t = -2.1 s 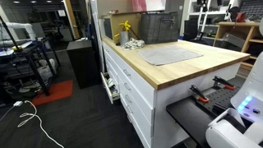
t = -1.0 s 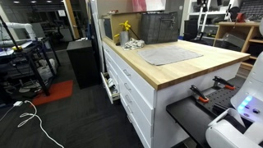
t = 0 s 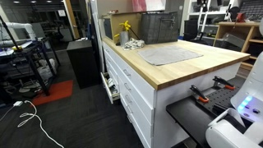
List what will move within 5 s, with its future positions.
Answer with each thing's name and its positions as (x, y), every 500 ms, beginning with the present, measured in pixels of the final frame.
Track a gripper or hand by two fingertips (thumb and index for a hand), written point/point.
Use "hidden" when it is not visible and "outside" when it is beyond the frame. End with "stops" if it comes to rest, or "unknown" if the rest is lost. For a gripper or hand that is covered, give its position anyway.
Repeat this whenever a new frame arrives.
gripper: (219, 6)/(206, 11) (219, 6)/(206, 11) (219, 6)/(206, 11) (219, 6)/(206, 11) (219, 6)/(206, 11) (219, 6)/(206, 11) (218, 7)/(205, 12) (207, 11)/(195, 16) (192, 15)/(180, 19) (180, 19)/(169, 22) (172, 26)/(162, 29)

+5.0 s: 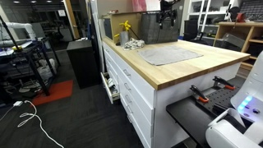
gripper: (172, 26)/(162, 29) (172, 27)/(162, 29) (168, 33)/(158, 35) (162, 36)/(151, 38) (152, 44)/(142, 46) (150, 48)/(141, 50) (148, 49)/(139, 51) (145, 48)/(136, 50) (144, 49)/(135, 51) (145, 49)/(136, 52) (144, 50)/(136, 54)

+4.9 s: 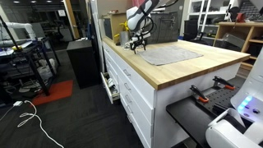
gripper: (145, 50)/(136, 53) (145, 49)/(136, 53) (145, 49)/(137, 53) (148, 49)/(140, 54) (149, 50)/(141, 55) (147, 46)/(139, 51) (147, 47)/(139, 52) (142, 45)/(133, 48) (142, 48)/(133, 50) (140, 51)/(135, 52) (138, 51)/(138, 51)

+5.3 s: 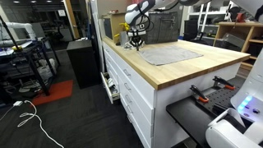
grey towel: (170, 55) (170, 55) (170, 55) (171, 54) (172, 54) (173, 54) (173, 54) (175, 54) (176, 53) stops
gripper: (138, 50)/(138, 50) (141, 46)/(141, 46) (146, 47)/(146, 47) (152, 47)/(151, 47) (157, 46)/(156, 46) (157, 46)/(157, 46) (157, 46)/(157, 47) (163, 45)/(162, 45) (166, 42)/(166, 42) (170, 43)/(170, 43) (171, 43)/(170, 43)

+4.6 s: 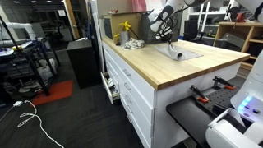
gripper: (171, 43)/(170, 43) (171, 43)/(170, 43) (168, 43)/(168, 44) (167, 44)/(166, 44) (165, 44)/(165, 45) (170, 42)/(165, 44) (175, 41)/(166, 44) (179, 42)/(169, 45) (181, 43)/(171, 46) stops

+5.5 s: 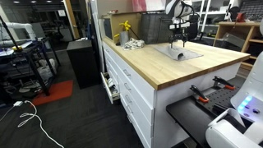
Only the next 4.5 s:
human hand: outside (226, 39)/(227, 40) (216, 35)/(217, 36) outside outside outside outside outside outside outside
gripper: (183, 47)/(173, 48) (186, 50)/(175, 49) (187, 54)/(175, 53) (186, 53)/(175, 52) (182, 53)/(178, 53) (180, 54)/(178, 53) (179, 54)/(178, 54) (186, 55)/(178, 55) (183, 56)/(182, 56) (183, 56)/(183, 56)

